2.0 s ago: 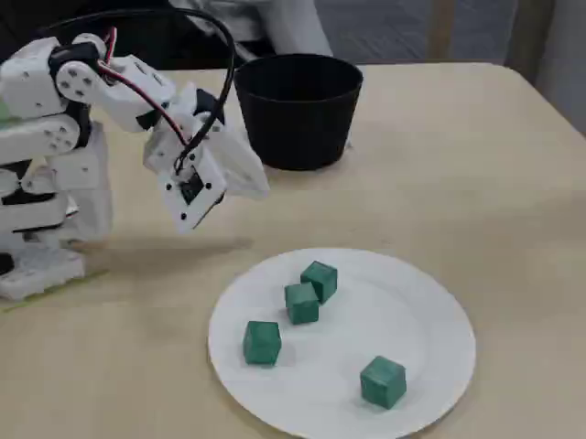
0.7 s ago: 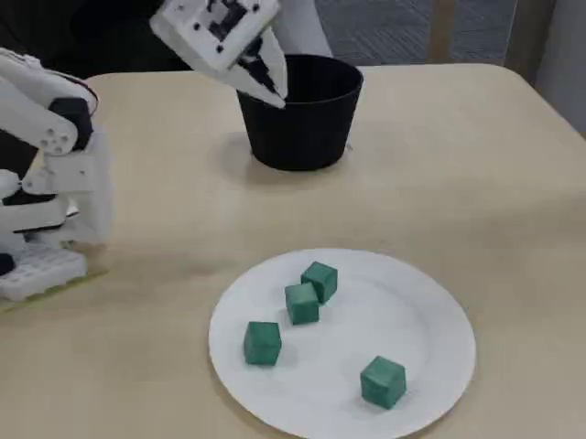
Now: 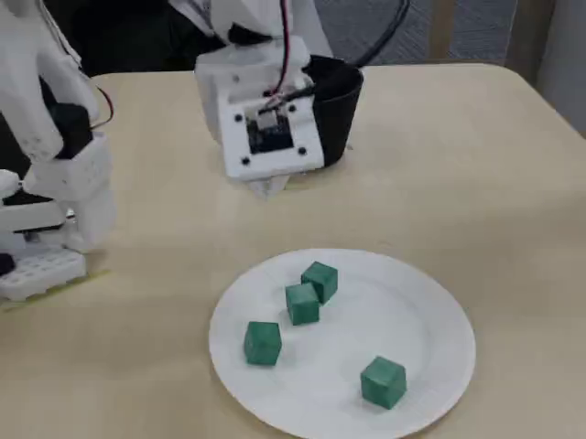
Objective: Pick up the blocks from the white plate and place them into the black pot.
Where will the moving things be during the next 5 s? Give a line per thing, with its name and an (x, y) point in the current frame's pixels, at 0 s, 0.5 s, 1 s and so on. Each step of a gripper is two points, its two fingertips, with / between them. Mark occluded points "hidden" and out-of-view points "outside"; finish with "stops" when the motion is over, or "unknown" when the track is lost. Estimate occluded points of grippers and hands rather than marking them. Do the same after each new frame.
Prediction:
green block: (383, 382) (383, 382) (383, 382) (383, 382) (383, 382) (384, 383) (403, 364) (410, 233) (357, 51) (293, 34) (292, 42)
gripper: (267, 199)/(267, 199) (263, 233)/(263, 233) (335, 288)/(335, 288) (337, 323)/(406, 343) (337, 356)/(406, 383) (369, 377)/(427, 398) (387, 382)/(409, 391) (460, 238)/(486, 233) (338, 63)/(354, 53) (281, 37)/(291, 26) (303, 60)/(315, 47)

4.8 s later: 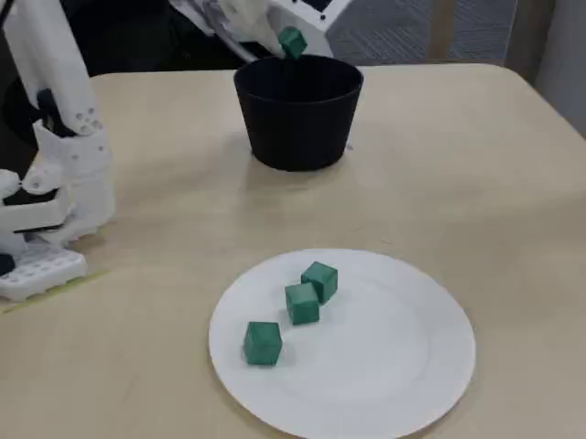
gripper: (291, 54)/(301, 43) (303, 64)/(334, 32) (332, 86)/(332, 86) (286, 215)/(286, 215) (258, 260)/(258, 260) (241, 306)/(241, 306) (243, 335)/(243, 335) (254, 328)/(322, 321) (236, 331)/(308, 329) (241, 335)/(310, 333) (244, 347)/(297, 349)

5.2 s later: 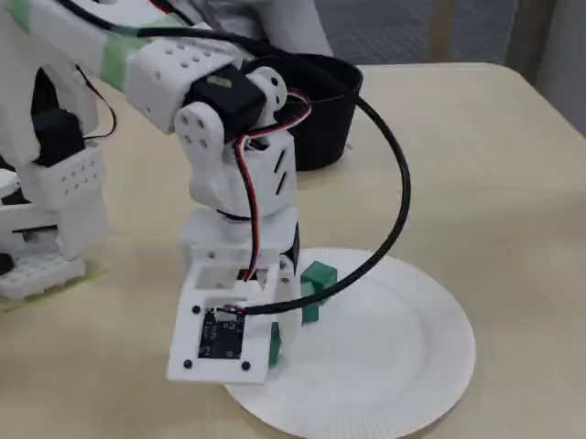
green block: (262, 343) (338, 278) (380, 110) (329, 6) hidden hidden (304, 59) hidden hidden hidden hidden
gripper: (244, 349)/(281, 351) (277, 340)/(301, 340) (425, 84)/(444, 66) (312, 15)/(327, 2) (291, 12)/outside (286, 74)/(297, 61) (295, 76)/(304, 64) (302, 59)/(326, 27) (323, 72)/(323, 72) (263, 193)/(263, 193) (276, 198)/(276, 198)

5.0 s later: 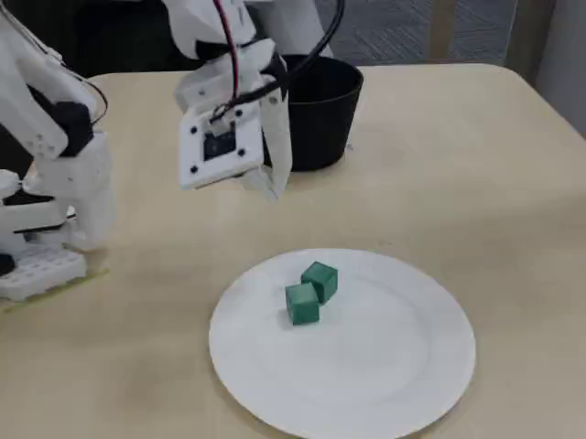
green block: (319, 282) (319, 282) (319, 282) (319, 282) (330, 286) (356, 261) (397, 135) (317, 19) (274, 40) (302, 37) hidden
gripper: (276, 198)/(276, 198) (280, 227)/(330, 224) (291, 263)/(353, 270) (306, 272)/(369, 281) (314, 287)/(376, 298) (334, 286)/(353, 288) (406, 126)/(424, 114) (303, 26)/(314, 12) (270, 54)/(279, 42) (305, 55)/(314, 42) (305, 67)/(307, 64)

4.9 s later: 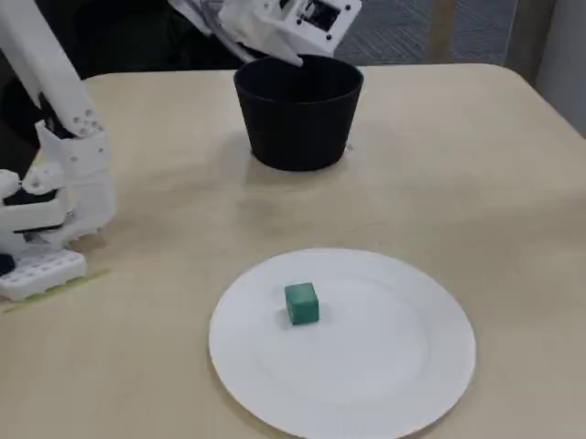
green block: (302, 304) (302, 304) (302, 304) (302, 304) (302, 304) (302, 304) hidden hidden hidden (417, 47) hidden
gripper: (305, 62)/(318, 44) (329, 135)/(329, 135) (271, 221)/(271, 221) (249, 259)/(250, 259) (267, 278)/(267, 278) (277, 291)/(338, 285) (277, 298)/(341, 295) (279, 306)/(336, 306) (302, 301)/(324, 301) (420, 95)/(441, 81) outside

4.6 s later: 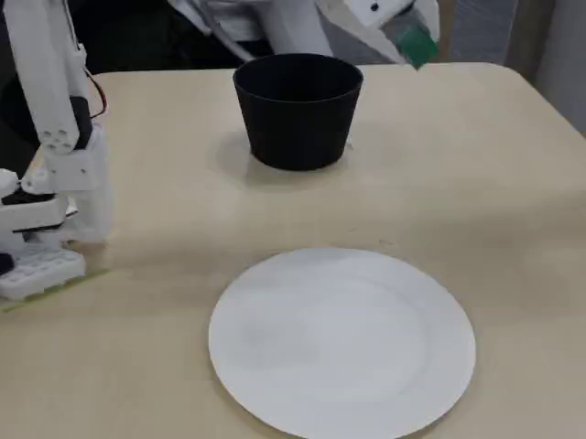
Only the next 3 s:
gripper: (405, 54)/(424, 39) outside (279, 87)/(290, 75) (278, 92)/(306, 56) (298, 74)/(298, 74) (308, 82)/(308, 82) (261, 157)/(261, 157)

